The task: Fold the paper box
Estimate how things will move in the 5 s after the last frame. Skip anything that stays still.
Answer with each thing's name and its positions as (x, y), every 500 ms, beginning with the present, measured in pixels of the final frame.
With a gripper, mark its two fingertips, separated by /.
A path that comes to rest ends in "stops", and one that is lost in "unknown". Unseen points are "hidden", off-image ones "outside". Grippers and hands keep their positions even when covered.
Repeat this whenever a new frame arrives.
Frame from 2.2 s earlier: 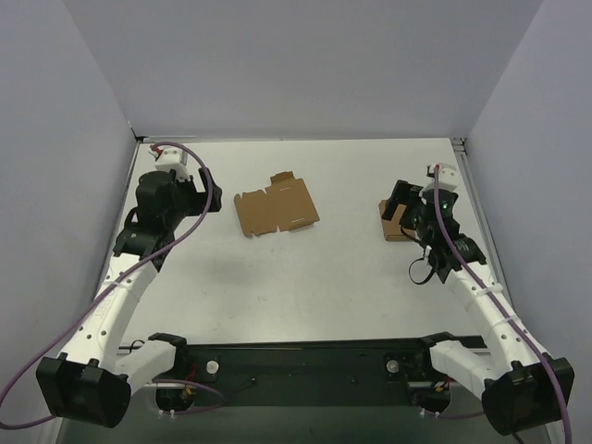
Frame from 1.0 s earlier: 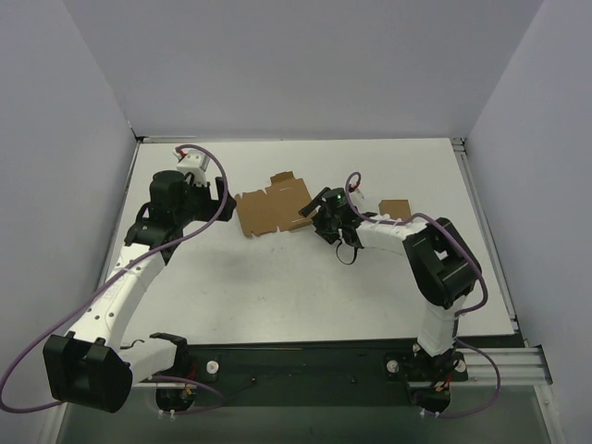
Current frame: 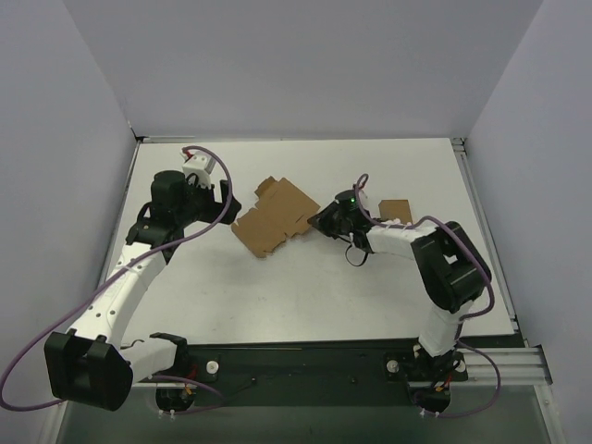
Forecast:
flat brown cardboard box blank: (276, 216) (275, 228) (279, 238) (283, 245) (286, 248) (293, 257) (298, 265) (299, 271) (299, 275) (296, 278) (299, 283)
robot's left gripper: (214, 199)/(239, 205) (211, 194)/(236, 199) (222, 196)/(244, 202) (238, 208)/(254, 213) (255, 216)/(255, 216) (271, 225)/(271, 225) (276, 232)/(276, 232) (279, 237)/(279, 237) (280, 239)/(280, 239) (279, 239)/(279, 239) (276, 233)/(285, 245)
robot's right gripper: (309, 220)/(311, 222) (314, 218)/(316, 219) (321, 230)/(323, 230) (322, 231)/(324, 231) (325, 232)/(327, 232) (333, 225)/(351, 225) (324, 246)/(340, 235) (317, 244)/(328, 234) (313, 245)/(320, 238) (311, 247)/(314, 245) (311, 254)/(314, 251)

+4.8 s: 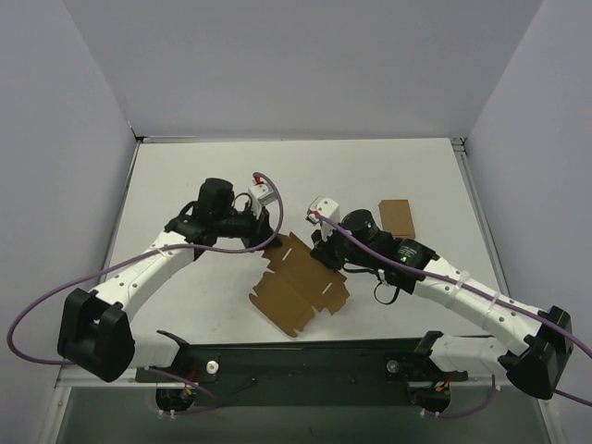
flat brown cardboard box blank: (298, 283) (301, 282) (300, 288) (300, 290) (300, 290) (301, 290) (302, 289) (304, 290) (303, 304) (302, 298) (304, 295)
robot's left gripper: (281, 242)/(282, 243) (272, 222)/(284, 240) (282, 226)/(290, 244) (289, 234)/(292, 242) (290, 236)/(293, 245) (292, 242)/(293, 245) (294, 244)/(294, 244) (299, 243)/(299, 243) (288, 260)/(288, 260) (285, 252)/(285, 252) (286, 250)/(286, 250)
robot's right gripper: (311, 254)/(313, 250) (312, 254)/(314, 252) (310, 259)/(312, 256) (310, 260)/(312, 257) (310, 259)/(312, 256) (311, 260)/(313, 257) (313, 257)/(315, 254) (318, 253)/(321, 250) (329, 237)/(351, 235) (310, 246)/(322, 260) (306, 241)/(315, 258)

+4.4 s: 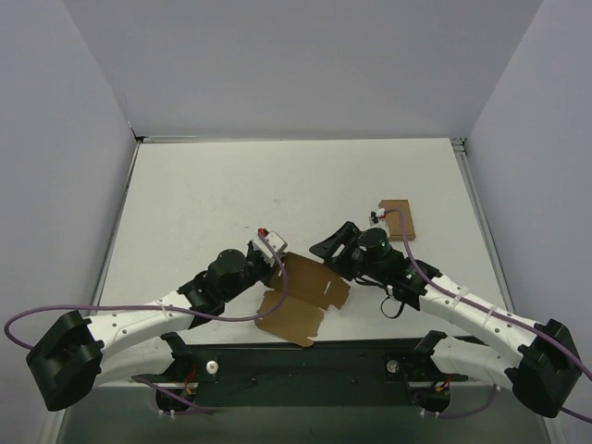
flat brown cardboard box blank: (302, 298) (303, 296) (305, 293) (308, 292) (313, 287) (318, 274) (319, 266) (323, 262) (326, 259) (329, 258) (333, 260)
robot's left gripper: (285, 253)/(285, 253) (286, 250)/(286, 250) (287, 249)/(287, 249) (289, 257)/(289, 257) (290, 258)/(290, 258) (275, 245)/(297, 267) (261, 251)/(282, 266) (262, 280)/(280, 289) (271, 270)/(290, 275) (286, 251)/(298, 256) (295, 255)/(298, 256)
robot's right gripper: (312, 248)/(324, 261) (306, 241)/(315, 258) (302, 240)/(309, 257) (306, 249)/(310, 263) (308, 251)/(309, 255) (307, 251)/(308, 254) (306, 246)/(307, 249) (313, 241)/(314, 244) (319, 235)/(320, 239) stops

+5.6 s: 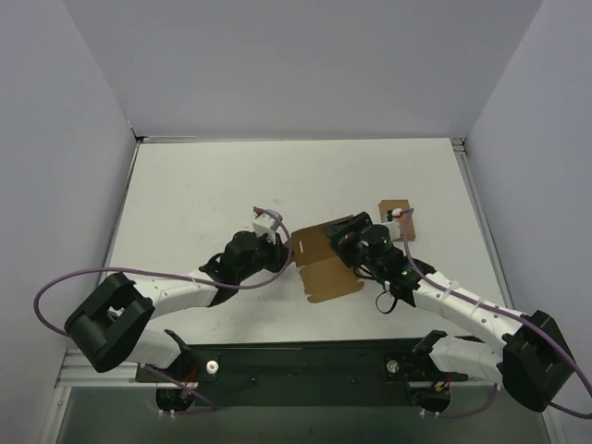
flat brown cardboard box blank: (327, 259) (319, 262) (311, 266) (309, 266) (309, 265) (310, 264) (311, 264) stops
robot's left gripper: (292, 251)/(292, 251) (280, 250)/(280, 250) (276, 259)/(276, 259) (276, 258)/(276, 258) (277, 258)/(277, 258) (277, 257)/(277, 257) (276, 256)/(276, 256) (279, 255)/(279, 255) stops
robot's right gripper: (323, 227)/(331, 242) (301, 260)/(321, 258) (278, 275)/(298, 266) (275, 280)/(291, 272) (282, 278)/(293, 272) (286, 274)/(295, 270) (294, 271)/(300, 270) (295, 270)/(302, 269) (296, 270)/(306, 268) (303, 269)/(319, 267) (291, 245)/(312, 246)

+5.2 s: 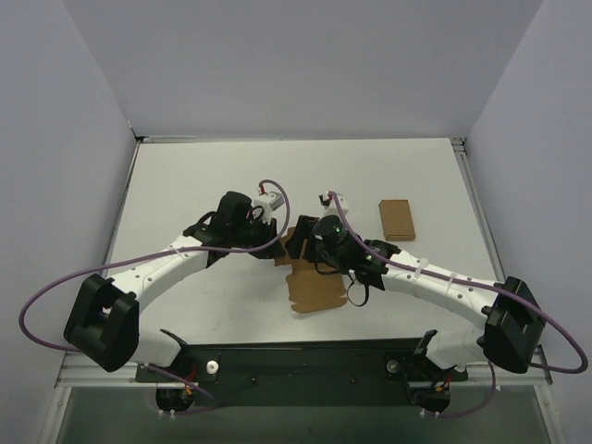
flat brown cardboard box blank: (315, 267) (315, 271) (315, 274) (315, 273) (315, 271) (315, 271) (314, 272) (315, 278) (316, 284) (313, 288) (307, 289)
robot's left gripper: (284, 253)/(284, 253) (286, 256)/(286, 256) (287, 259)/(287, 259) (286, 259)/(286, 259) (285, 259)/(285, 259) (288, 261)/(288, 261) (286, 264)/(286, 264) (284, 262)/(284, 262) (287, 268)/(287, 268) (284, 269)/(284, 269) (279, 261)/(285, 268)
robot's right gripper: (287, 244)/(309, 245) (290, 235)/(310, 239) (290, 236)/(310, 240) (297, 237)/(307, 239) (303, 237)/(312, 239) (304, 236)/(313, 238) (300, 237)/(309, 239) (304, 236)/(321, 238) (315, 249)/(336, 238) (321, 257)/(331, 249) (321, 260)/(324, 258)

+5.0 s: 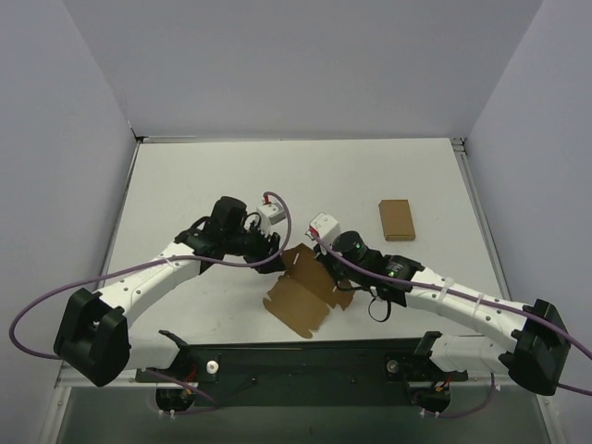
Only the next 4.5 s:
flat brown cardboard box blank: (307, 289) (312, 277) (309, 279) stops
robot's left gripper: (277, 259)/(285, 267) (268, 248)/(282, 255) (287, 280)/(293, 281) (294, 290)/(294, 290) (295, 289)/(296, 289) (294, 289)/(295, 289) (267, 261)/(276, 262) (277, 239)/(289, 240) (295, 247)/(305, 247) (302, 248)/(306, 248)
robot's right gripper: (322, 259)/(325, 256) (330, 253)/(333, 251) (326, 258)/(329, 255) (321, 260)/(324, 257) (315, 269)/(318, 266) (312, 271)/(315, 268) (311, 273)/(314, 270) (313, 271)/(316, 269) (314, 269)/(317, 266) (316, 267)/(319, 264)

